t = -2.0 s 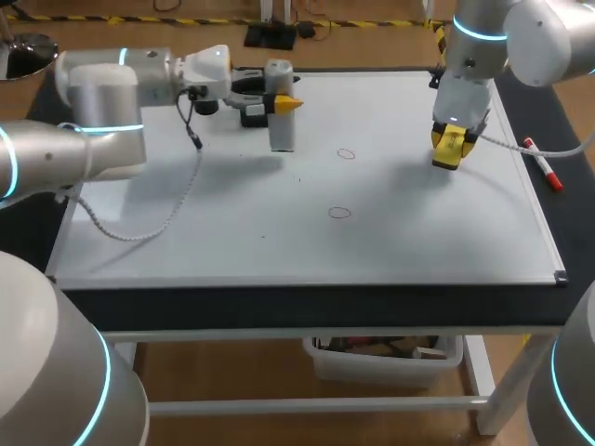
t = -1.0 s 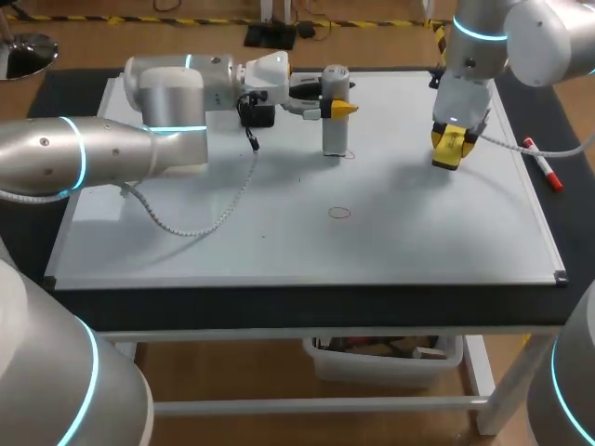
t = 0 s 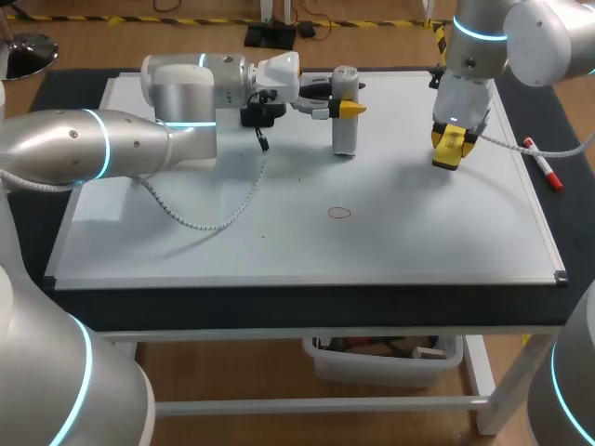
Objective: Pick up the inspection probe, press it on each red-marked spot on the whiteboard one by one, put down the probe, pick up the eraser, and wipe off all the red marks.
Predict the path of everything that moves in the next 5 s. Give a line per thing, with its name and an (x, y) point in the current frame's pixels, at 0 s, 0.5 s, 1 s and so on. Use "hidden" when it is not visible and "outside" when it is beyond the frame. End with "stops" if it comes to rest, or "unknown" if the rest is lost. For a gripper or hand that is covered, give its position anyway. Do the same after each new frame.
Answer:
grey cylindrical inspection probe: (345, 111) (345, 111) (339, 107) (313, 101) (268, 99) (229, 112) (205, 122) (198, 125) stops
yellow whiteboard eraser: (451, 146) (451, 146) (451, 146) (451, 146) (451, 146) (451, 146) (451, 146) (443, 143) (405, 134) (378, 138) (351, 143)
robot's left gripper: (358, 94) (359, 95) (360, 93) (325, 79) (279, 81) (240, 93) (213, 101) (206, 103) stops
robot's right gripper: (452, 148) (452, 148) (452, 148) (452, 148) (452, 148) (452, 148) (452, 148) (450, 146) (398, 131) (355, 135) (337, 144)

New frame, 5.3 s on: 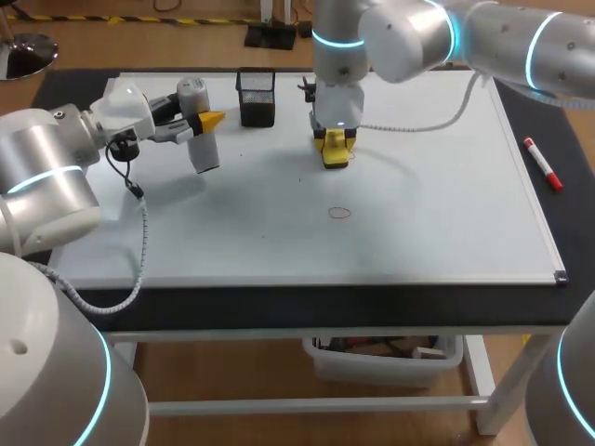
yellow whiteboard eraser: (335, 146) (341, 146) (357, 143) (371, 133) (403, 121) (385, 128) (360, 138) (356, 146) (367, 145) (383, 140) (414, 128)
robot's right gripper: (335, 147) (340, 148) (359, 145) (369, 137) (404, 122) (389, 129) (359, 141) (356, 148) (367, 147) (384, 142) (418, 128)

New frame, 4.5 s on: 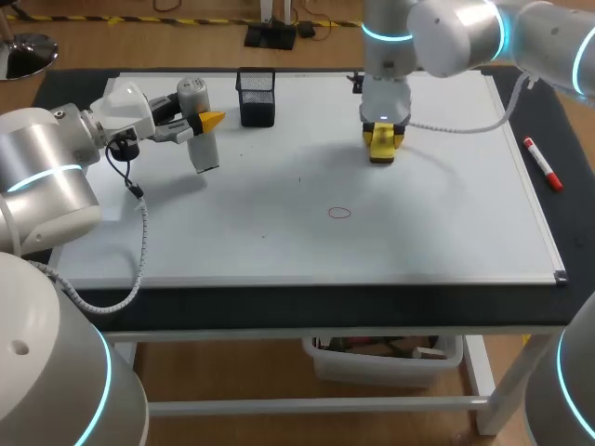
grey cylindrical inspection probe: (198, 125) (198, 125) (210, 126) (231, 128) (273, 141) (301, 151) (317, 158) (333, 165) (337, 167) (337, 167) (318, 151)
yellow whiteboard eraser: (383, 140) (414, 128) (427, 123) stops
robot's left gripper: (206, 103) (207, 103) (206, 103) (234, 105) (286, 117) (323, 138) (342, 144) (350, 149) (354, 151) (354, 151) (342, 139)
robot's right gripper: (384, 142) (418, 128) (429, 125) stops

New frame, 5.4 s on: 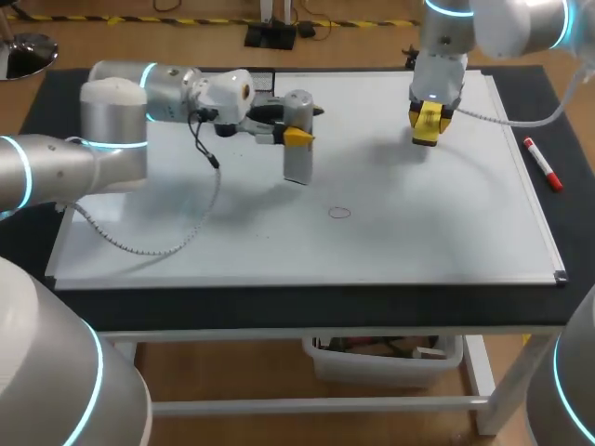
grey cylindrical inspection probe: (298, 137) (253, 136) (235, 133) (217, 130) stops
yellow whiteboard eraser: (428, 123) (428, 123) (428, 123) (428, 123) (408, 144) (383, 171) (355, 190) (331, 201) (327, 204) (341, 203) (354, 203)
robot's left gripper: (312, 121) (265, 117) (238, 111) (224, 109) stops
robot's right gripper: (430, 125) (430, 125) (430, 125) (430, 125) (404, 141) (385, 177) (356, 195) (329, 206) (324, 208) (340, 208) (358, 207)

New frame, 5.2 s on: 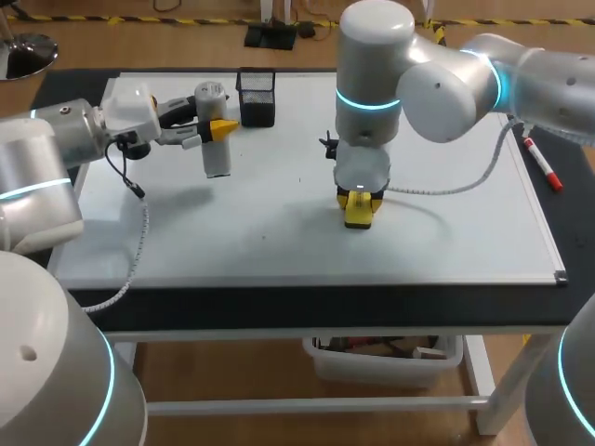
yellow whiteboard eraser: (360, 203) (368, 187) (380, 186) (377, 164) (362, 138) (356, 125) (352, 115) (349, 111) stops
robot's right gripper: (360, 206) (369, 190) (381, 189) (377, 167) (362, 141) (354, 123) (352, 115) (351, 112) (358, 94) (373, 62) (390, 35)

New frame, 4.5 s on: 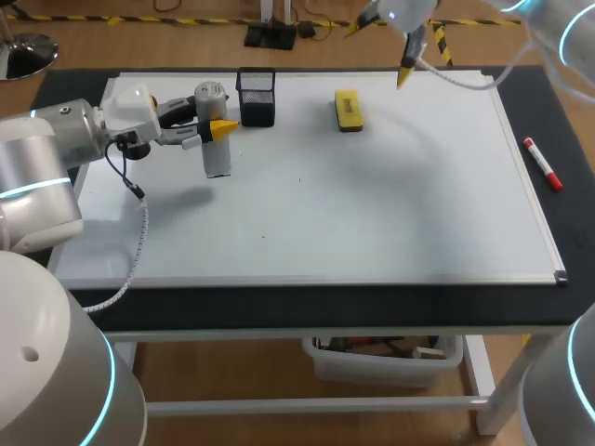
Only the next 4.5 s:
grey cylindrical inspection probe: (213, 129) (213, 129) (212, 100) (210, 52) (238, 31) (249, 28) (251, 41) (254, 53) (256, 64) (257, 72)
robot's left gripper: (224, 109) (224, 109) (223, 80) (223, 32) (248, 10) (261, 7) (260, 22) (265, 34) (267, 44) (267, 54)
robot's right gripper: (373, 62) (390, 35) stops

